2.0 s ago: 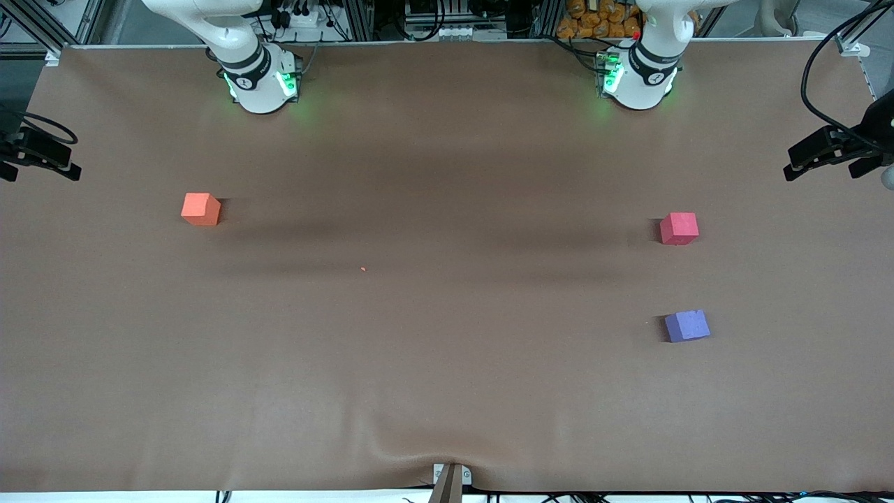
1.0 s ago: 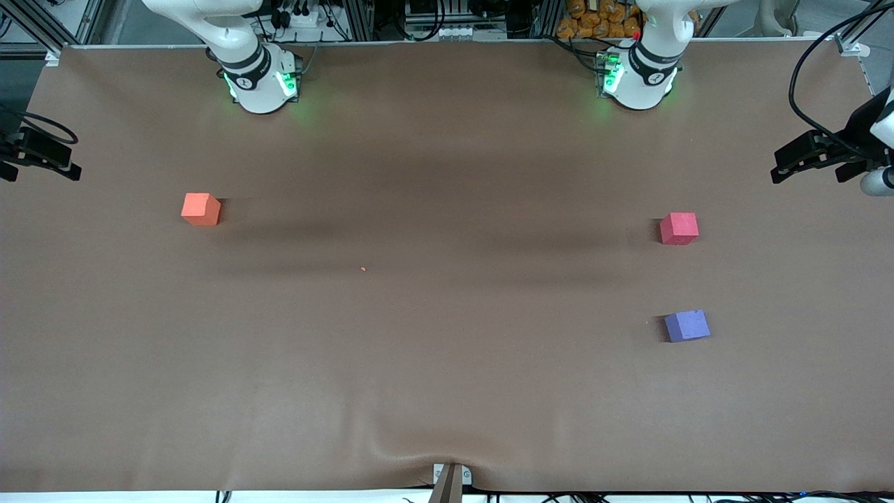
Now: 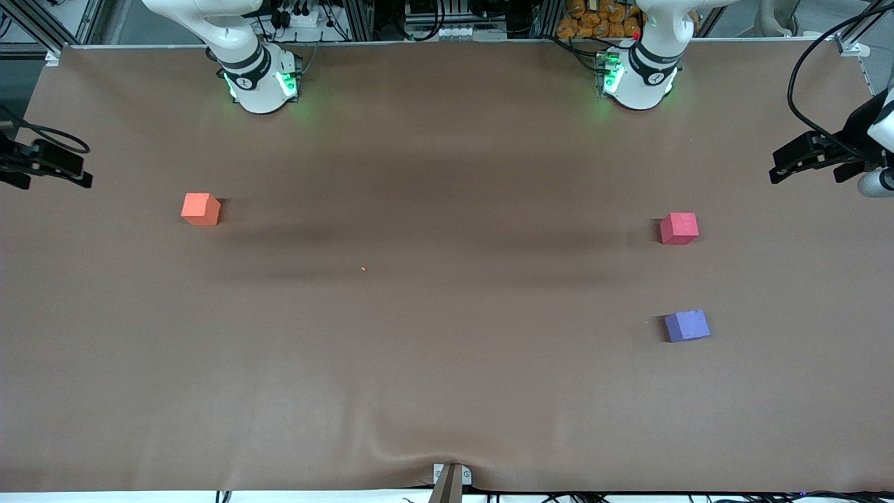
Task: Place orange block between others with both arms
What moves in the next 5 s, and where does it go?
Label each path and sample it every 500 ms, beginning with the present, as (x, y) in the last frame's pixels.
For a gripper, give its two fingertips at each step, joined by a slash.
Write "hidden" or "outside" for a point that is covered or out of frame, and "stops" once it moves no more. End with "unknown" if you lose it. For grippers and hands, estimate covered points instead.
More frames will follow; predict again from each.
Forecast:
orange block: (201, 210) (201, 210) (201, 210) (201, 210) (201, 210) (204, 220) (239, 254) (308, 284) (383, 287) (419, 272) (426, 271)
robot's left gripper: (774, 179)/(833, 177) (774, 179)/(833, 177) (774, 179)/(833, 177) (773, 179)/(832, 177) (772, 179)/(831, 177) (772, 179)/(830, 177) (772, 179)/(831, 177) (772, 179)/(831, 177) (762, 185)/(820, 184) (751, 195)/(807, 195) (738, 210)/(793, 211)
robot's right gripper: (31, 183)/(88, 182) (81, 199)/(129, 200) (150, 203)/(188, 205) (171, 208)/(206, 210) (178, 209)/(212, 211) (189, 205)/(209, 205) (209, 257)/(230, 250) (300, 284)/(319, 273) (371, 279)/(392, 273) (408, 262)/(428, 260) (410, 261)/(442, 258)

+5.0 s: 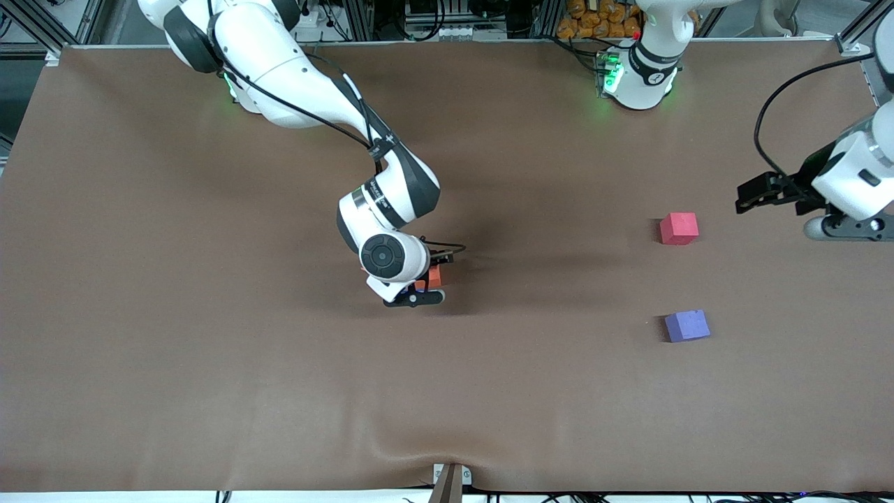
orange block: (426, 271) (426, 271) (426, 271) (426, 271) (426, 271) (426, 271) (426, 271) hidden hidden (562, 317) (624, 315)
robot's left gripper: (739, 209)/(794, 210) (676, 233)/(728, 233) (562, 264)/(608, 260) (461, 272)/(503, 268) (418, 282)/(457, 277) (414, 279)/(450, 274) (412, 276)/(447, 272) (413, 272)/(435, 270) (430, 295)/(451, 292) (516, 317)/(539, 311) (615, 323)/(640, 316)
robot's right gripper: (410, 261)/(441, 258) (375, 279)/(415, 277) (305, 298)/(349, 296) (171, 270)/(218, 269) (64, 196)/(116, 195) (47, 162)/(100, 167) (33, 156)/(91, 161) (28, 155)/(87, 160) stops

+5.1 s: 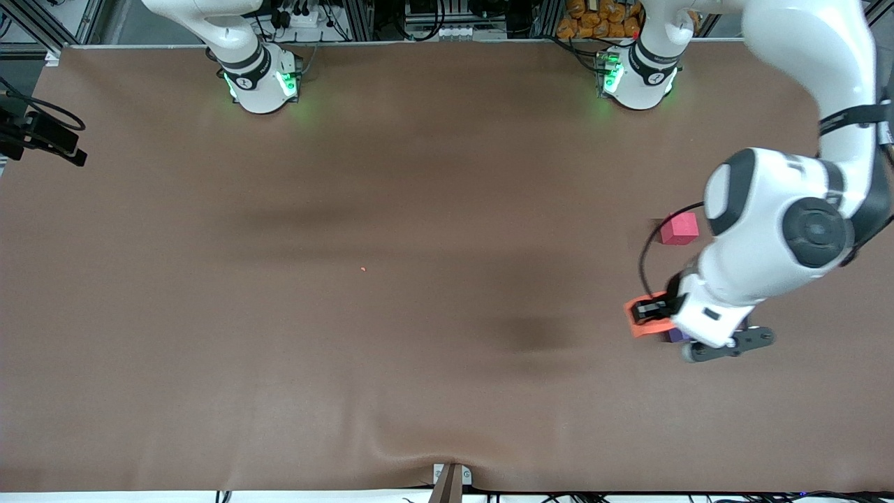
orange block: (650, 314) (720, 300) (729, 293) (713, 284) (694, 282) (690, 282) stops
robot's left gripper: (637, 320)/(662, 314) (710, 304)/(734, 300) (719, 297)/(742, 295) (704, 283)/(724, 281) (686, 284)/(705, 283) (682, 286)/(701, 285) (674, 286)/(694, 286) (676, 283)/(695, 284) (670, 282)/(702, 284) (678, 294)/(715, 296) (697, 303)/(737, 306)

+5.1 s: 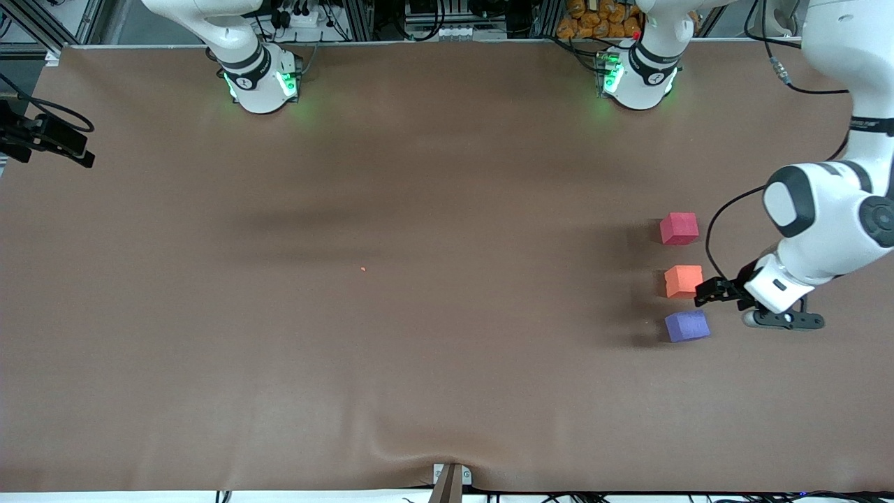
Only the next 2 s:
robot's left gripper: (700, 304)/(739, 307) (729, 285)/(772, 287) (767, 242)/(820, 245) (761, 223)/(820, 228) (772, 180)/(831, 181)

